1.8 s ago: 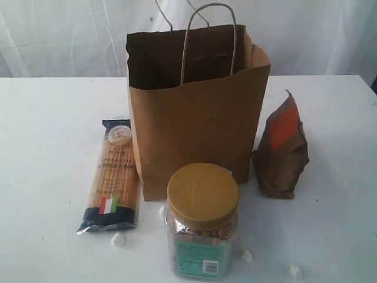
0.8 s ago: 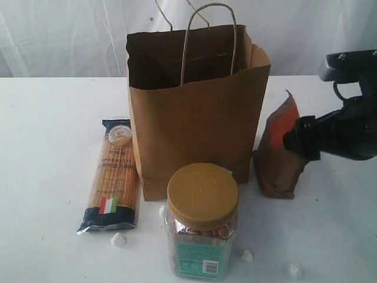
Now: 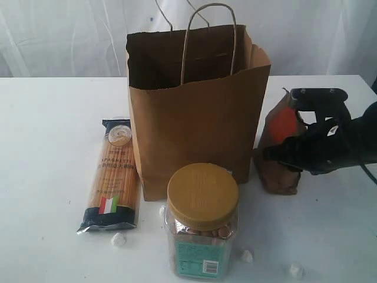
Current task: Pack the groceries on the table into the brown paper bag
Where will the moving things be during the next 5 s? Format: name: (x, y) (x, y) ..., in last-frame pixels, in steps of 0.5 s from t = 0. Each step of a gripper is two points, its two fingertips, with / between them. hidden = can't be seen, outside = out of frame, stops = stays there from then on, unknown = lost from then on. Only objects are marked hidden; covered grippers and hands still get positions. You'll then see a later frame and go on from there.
brown pouch with orange label: (281, 146) (299, 120) (341, 72) (361, 42) (361, 27) (316, 8) (281, 5) (240, 5) (192, 18) (188, 27) hidden
robot's right gripper: (274, 161)/(298, 159) (285, 133)/(306, 132) (349, 85)/(376, 83) outside outside outside outside outside (203, 17)/(219, 15) (203, 25)/(218, 19) (215, 23)/(235, 14)

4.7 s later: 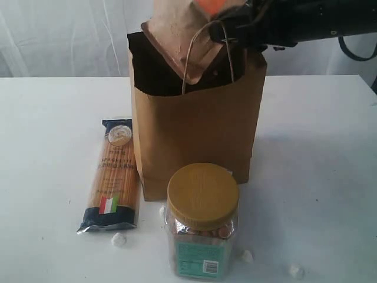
robot's right gripper: (205, 29)/(220, 21) (216, 34)/(235, 24) (225, 13)/(247, 5) outside outside (358, 168)/(358, 168) outside outside outside outside outside

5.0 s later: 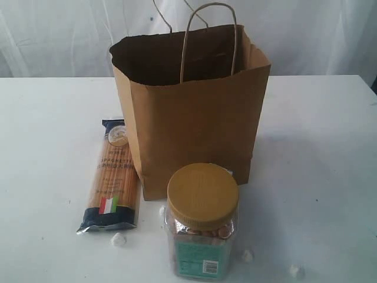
clear nut jar with gold lid: (202, 221) (202, 221) (202, 221) (202, 221) (202, 221) (198, 218) (196, 216) (196, 216) (196, 216) (196, 215) (194, 205)
robot's left gripper: outside outside outside outside (143, 161)/(143, 164) outside (188, 227)/(190, 230) (154, 167)/(156, 169) (123, 170)/(125, 171) (201, 218)/(203, 220) (167, 158)/(169, 159)

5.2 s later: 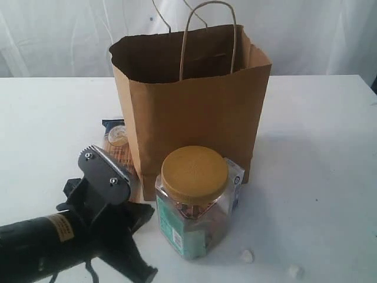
clear nut jar with gold lid: (194, 202) (194, 202) (194, 202) (194, 201) (189, 196) (187, 196) (194, 203) (192, 200) (190, 197) (190, 194) (195, 177)
robot's left gripper: (166, 166)/(169, 168) (151, 190)/(173, 227) (141, 147)/(190, 203) (172, 157)/(222, 209) (175, 147)/(227, 195) (176, 159)/(213, 211) (200, 176)/(223, 247) (189, 160)/(221, 213) (195, 169)/(222, 222) (195, 170)/(222, 221) (198, 142)/(223, 208)

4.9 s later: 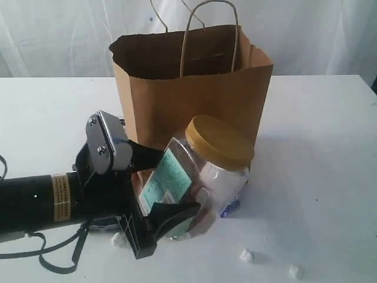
clear nut jar with gold lid: (196, 178) (193, 167) (151, 76) (78, 13) (155, 4) (173, 5) (191, 14) (198, 21) (193, 21) (195, 33) (193, 32)
robot's left gripper: (198, 143)/(224, 205) (184, 141)/(203, 231) outside outside outside outside outside outside/(237, 10) outside/(238, 19) outside/(237, 33) outside/(235, 31)

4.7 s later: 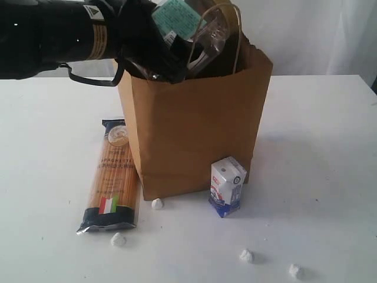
clear nut jar with gold lid: (192, 32) (194, 33) (194, 36) (189, 53) (183, 70) (180, 81) stops
robot's left gripper: outside/(235, 31) outside/(235, 31) outside/(241, 37) outside/(249, 45) outside/(247, 25) outside outside outside outside outside outside

